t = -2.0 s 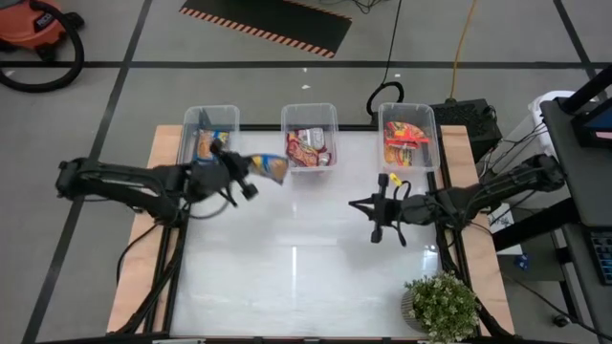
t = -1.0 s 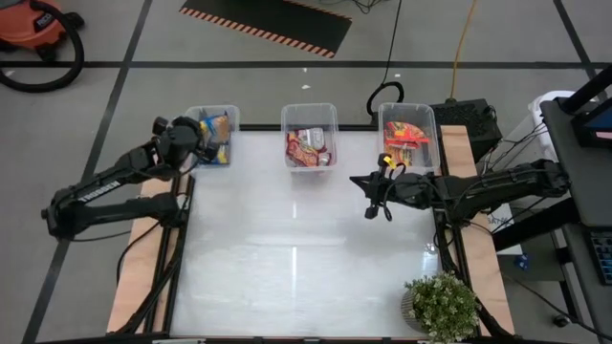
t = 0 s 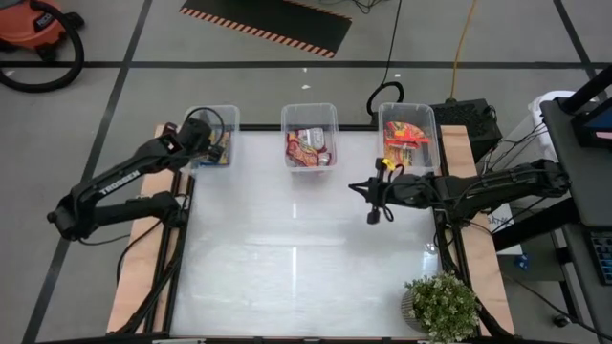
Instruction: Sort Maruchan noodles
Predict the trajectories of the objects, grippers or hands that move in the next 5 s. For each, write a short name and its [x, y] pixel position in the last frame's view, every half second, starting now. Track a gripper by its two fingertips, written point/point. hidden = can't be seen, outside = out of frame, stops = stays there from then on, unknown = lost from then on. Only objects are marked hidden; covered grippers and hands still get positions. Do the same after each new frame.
robot's left gripper: [199, 135]/[204, 138] [201, 136]/[208, 139] [235, 152]/[239, 158] [256, 181]/[256, 181] [262, 199]/[262, 200] [250, 194]/[250, 194] [249, 196]/[249, 196] [250, 201]/[250, 201] [245, 198]/[245, 198] stops
robot's right gripper: [349, 185]/[349, 185] [349, 202]/[349, 202] [350, 211]/[350, 211] [355, 207]/[355, 207] [366, 204]/[366, 204] [368, 204]/[368, 204] [369, 212]/[369, 212] [375, 212]/[375, 212] [378, 210]/[378, 210] stops

